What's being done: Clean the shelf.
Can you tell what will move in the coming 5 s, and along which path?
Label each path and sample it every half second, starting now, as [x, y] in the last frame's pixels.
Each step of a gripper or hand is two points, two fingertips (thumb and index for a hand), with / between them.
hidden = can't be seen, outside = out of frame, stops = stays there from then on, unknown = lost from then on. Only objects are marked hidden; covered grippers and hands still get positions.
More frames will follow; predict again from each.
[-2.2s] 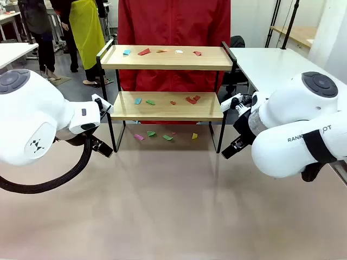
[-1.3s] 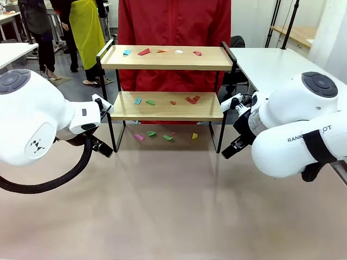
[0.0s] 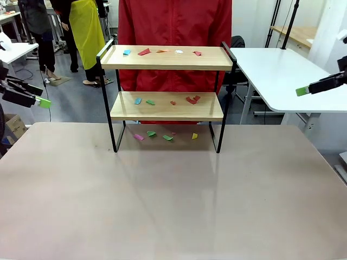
robot's left gripper: [49, 106]/[42, 93] [48, 107]/[42, 95] [39, 104]/[34, 93] [35, 107]/[33, 92] [26, 103]/[27, 89] [22, 98]/[25, 82] [22, 98]/[25, 82] [25, 102]/[29, 86] [25, 105]/[29, 89] stops
robot's right gripper: [310, 87]/[297, 92] [310, 88]/[297, 92] [321, 91]/[310, 96] [320, 98]/[313, 105] [330, 92]/[324, 98] [332, 85]/[326, 90] [332, 84]/[326, 90] [329, 88]/[323, 93] [327, 91]/[321, 96] stops

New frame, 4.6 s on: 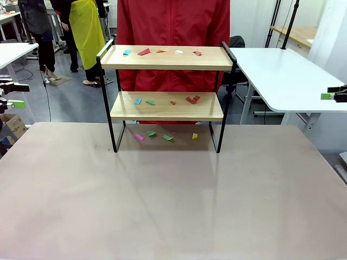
turquoise microfiber duster: hidden [99, 78] [95, 73] [92, 68] stops
human hand with red sleeve: outside [87, 74]/[81, 76] [85, 70]/[78, 73] [82, 66]/[75, 69] [83, 66]/[76, 69] [83, 67]/[76, 71] [83, 67]/[76, 70] [83, 66]/[76, 70] stops
robot's left gripper: [25, 105]/[29, 89] [25, 105]/[29, 89] [25, 105]/[29, 89] [25, 105]/[29, 89] [25, 105]/[29, 89] [18, 77]/[20, 63] [7, 27]/outside [42, 29]/[21, 18] [72, 62]/[45, 52] [72, 62]/[45, 52] [77, 69]/[48, 62]

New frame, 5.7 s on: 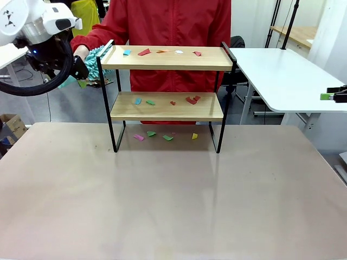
turquoise microfiber duster: [91, 68] [90, 68] [88, 70] [85, 72] [85, 73] [81, 73] [58, 75] [44, 101] [39, 123] [39, 137] [39, 149]
human hand with red sleeve: [80, 65]/[74, 69] [80, 66]/[74, 69] [78, 62]/[72, 64] [75, 56]/[69, 58] [106, 43]/[101, 46] outside outside outside outside outside outside
robot's left gripper: [82, 87]/[57, 81] [77, 87]/[60, 83] [68, 85]/[64, 85] [65, 87]/[61, 87] [67, 89]/[62, 88] [66, 89]/[62, 89] [20, 79]/[16, 77] outside outside outside outside

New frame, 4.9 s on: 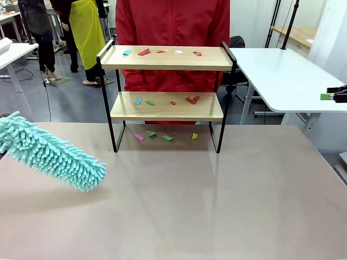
turquoise microfiber duster: [39, 149] [39, 149] [39, 149] [41, 148] [60, 143] [101, 136] [123, 140] [145, 145] [164, 147] [173, 144] [182, 140]
robot's left gripper: outside outside outside outside outside [17, 132]/[19, 130] [83, 150]/[82, 148] [94, 153]/[93, 151] [110, 165]/[109, 163] [137, 169]/[134, 168] [158, 165]/[155, 165]

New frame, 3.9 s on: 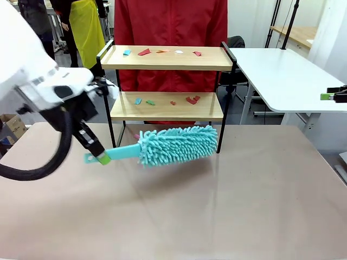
turquoise microfiber duster: [163, 148] [171, 144] [180, 141] [188, 138] [193, 139] [197, 140] [196, 140] [190, 141] [169, 140] [151, 139] [131, 137]
robot's left gripper: [104, 161]/[103, 159] [131, 168]/[128, 167] [155, 167]/[151, 166] [174, 163]/[170, 163] [187, 162]/[183, 162] [191, 169]/[187, 170] [191, 170]/[188, 171] [182, 173]/[179, 173] [163, 172]/[159, 173] [143, 167]/[140, 168] [124, 168]/[121, 168]

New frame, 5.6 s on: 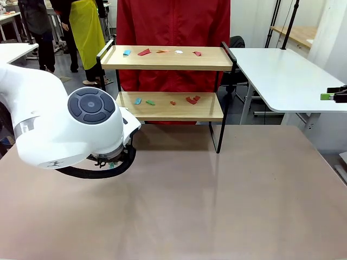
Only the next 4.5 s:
turquoise microfiber duster: hidden hidden hidden [157, 138] [144, 144] [128, 147] [87, 150] [48, 148] stops
robot's left gripper: [115, 162]/[111, 161] [116, 165]/[112, 165] [131, 163]/[128, 162] [136, 159]/[133, 158] [93, 160]/[91, 158] [60, 159]/[60, 157] outside outside stops

